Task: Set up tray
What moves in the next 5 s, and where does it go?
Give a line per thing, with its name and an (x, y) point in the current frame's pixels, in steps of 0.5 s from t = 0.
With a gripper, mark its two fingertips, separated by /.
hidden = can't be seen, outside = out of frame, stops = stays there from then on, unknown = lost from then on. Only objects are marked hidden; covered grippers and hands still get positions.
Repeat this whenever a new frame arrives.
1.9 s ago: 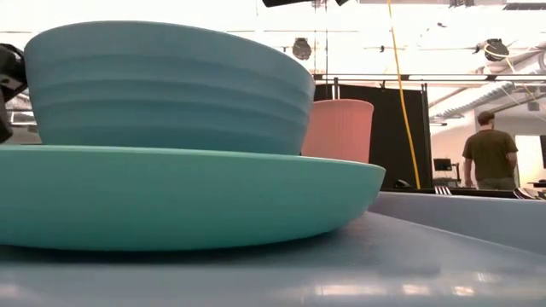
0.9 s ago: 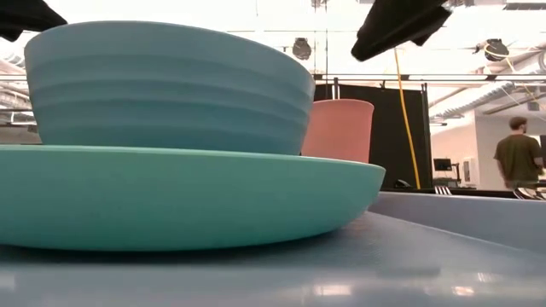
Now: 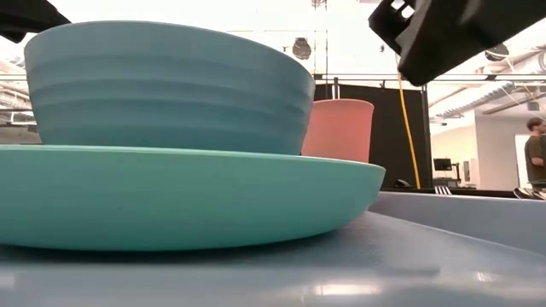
green plate: (162, 198) (162, 198) (162, 198) (161, 198) (163, 196) (202, 193) (202, 180) (188, 140) (164, 168) (166, 188) (166, 188)
blue ribbed bowl: (168, 102) (168, 102) (168, 102) (168, 102) (171, 104) (191, 108) (175, 90) (139, 45) (89, 51) (67, 70) (67, 70)
right gripper: (401, 72)/(415, 84) (334, 137)/(401, 124) (322, 169)/(381, 171) (297, 175)/(341, 186) (302, 189)/(332, 214) (296, 177)/(316, 194) (294, 154)/(312, 172) (290, 99)/(311, 119) (263, 115)/(288, 152) (227, 43)/(242, 65) (184, 2)/(195, 10)

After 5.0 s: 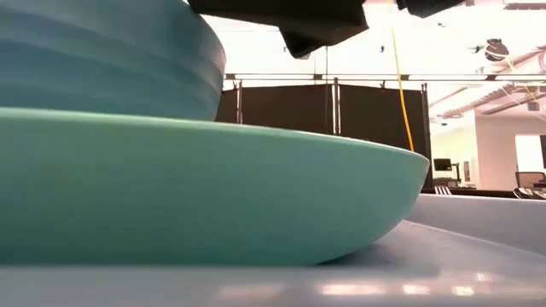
blue ribbed bowl: (67, 70) (63, 70) (60, 70) (59, 69) (63, 66) (75, 74) (95, 78) (142, 87) (175, 53) (167, 44) (128, 55)
left gripper: outside outside outside outside outside outside outside (90, 72)/(73, 81) (90, 75)/(73, 84) (77, 75)/(60, 84) outside
right gripper: (184, 2)/(195, 10) (171, 1)/(181, 6) (158, 0)/(167, 2) (150, 3)/(159, 6) (150, 11)/(161, 21) (152, 23)/(163, 39) (154, 18)/(167, 35) (192, 35)/(208, 51) (226, 0)/(239, 0) outside (213, 0)/(226, 0)

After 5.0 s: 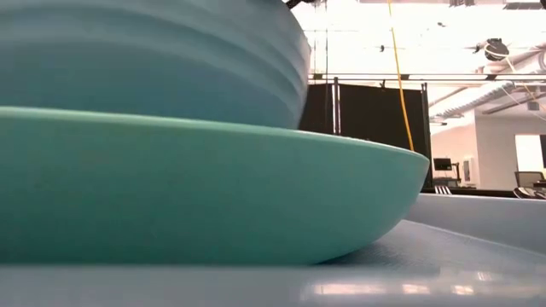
blue ribbed bowl: (128, 55) (132, 61) (136, 68) stops
right gripper: (213, 0)/(226, 0) (215, 0)/(230, 0) (218, 0)/(235, 0) outside (239, 33)/(252, 29) (217, 48)/(232, 46) (202, 58)/(219, 58) (218, 58)/(232, 58) (277, 47)/(292, 49) (347, 14)/(352, 22) (355, 13)/(361, 24)

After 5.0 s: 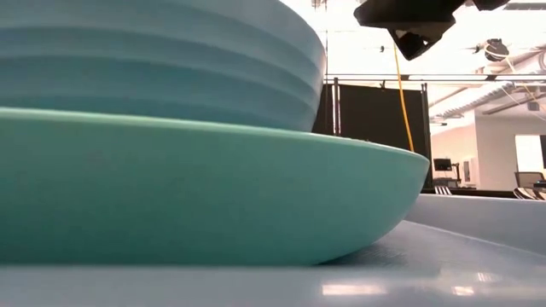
right gripper: (355, 13)/(361, 24) (350, 4)/(356, 13) (349, 3)/(355, 13) (347, 9)/(353, 20) (346, 14)/(352, 26) stops

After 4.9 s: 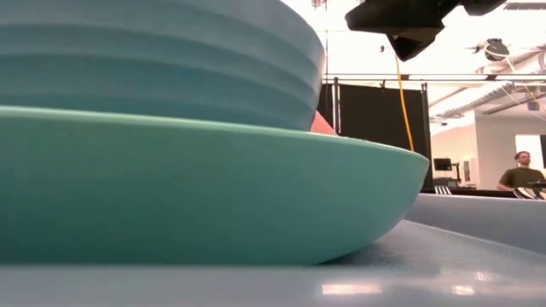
pink cup: (305, 143) (308, 141) (293, 148) (297, 145) (301, 142) (303, 149) (307, 146) (310, 142) (314, 139) (338, 142) (349, 145)
right gripper: (346, 17)/(351, 30) (345, 17)/(351, 30) (346, 22)/(352, 32) (345, 36)/(350, 46) (331, 58)/(336, 67) (294, 51)/(299, 61) (294, 61)/(299, 70) (294, 70)/(299, 80) (294, 80)/(299, 90) (296, 80)/(301, 89) (298, 72)/(303, 80)

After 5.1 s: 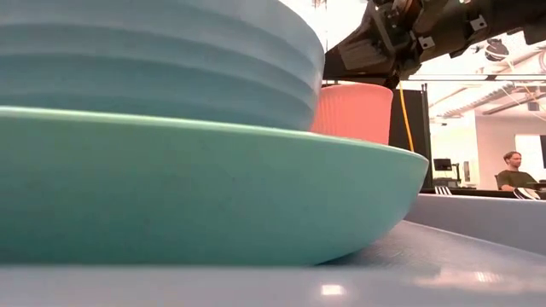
right gripper: (299, 69)/(303, 78) (312, 62)/(317, 70) (317, 44)/(322, 53) (350, 25)/(354, 32) (373, 51)/(378, 58) (389, 109)/(397, 114) (406, 166)/(416, 170) (427, 188)/(442, 190) (449, 201)/(469, 201) (449, 202)/(464, 202) (450, 203)/(459, 203)

